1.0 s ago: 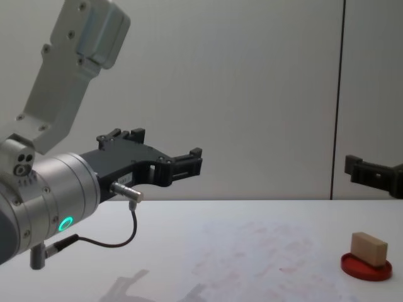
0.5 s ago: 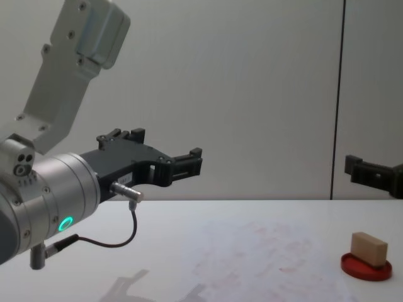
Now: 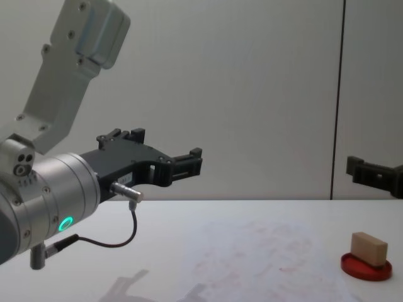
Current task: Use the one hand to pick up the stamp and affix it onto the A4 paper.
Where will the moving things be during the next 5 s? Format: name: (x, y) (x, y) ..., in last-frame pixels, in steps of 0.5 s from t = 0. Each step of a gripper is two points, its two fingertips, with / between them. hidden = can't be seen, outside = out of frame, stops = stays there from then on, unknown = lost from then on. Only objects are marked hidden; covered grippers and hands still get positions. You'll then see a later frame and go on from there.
wooden block stamp: (369, 249) (369, 249) (369, 249) (369, 249) (369, 249) (369, 249) (366, 244) (342, 217) (302, 223) (261, 239) (257, 261)
right gripper: (351, 165)/(402, 158) (360, 189)/(402, 181) (364, 220)/(402, 212) (360, 236)/(402, 228) (355, 244)/(397, 238) (356, 248)/(384, 243) (360, 242)/(377, 239) (339, 214)/(354, 211) (299, 220)/(315, 216) (257, 237)/(272, 231) (253, 260)/(267, 253)

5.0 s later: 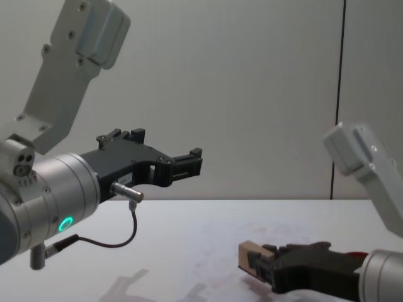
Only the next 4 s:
wooden block stamp: (257, 261) (256, 274) (256, 273) (269, 256) (305, 226) (336, 215) (359, 230) (369, 243) (370, 247)
right gripper: (253, 260)/(267, 253) (251, 273)/(265, 266) (251, 272)/(266, 265) (265, 254)/(280, 248) (302, 224)/(317, 219) (332, 212)/(348, 208) (355, 228)/(370, 223) (362, 241)/(378, 235) (354, 248)/(383, 239)

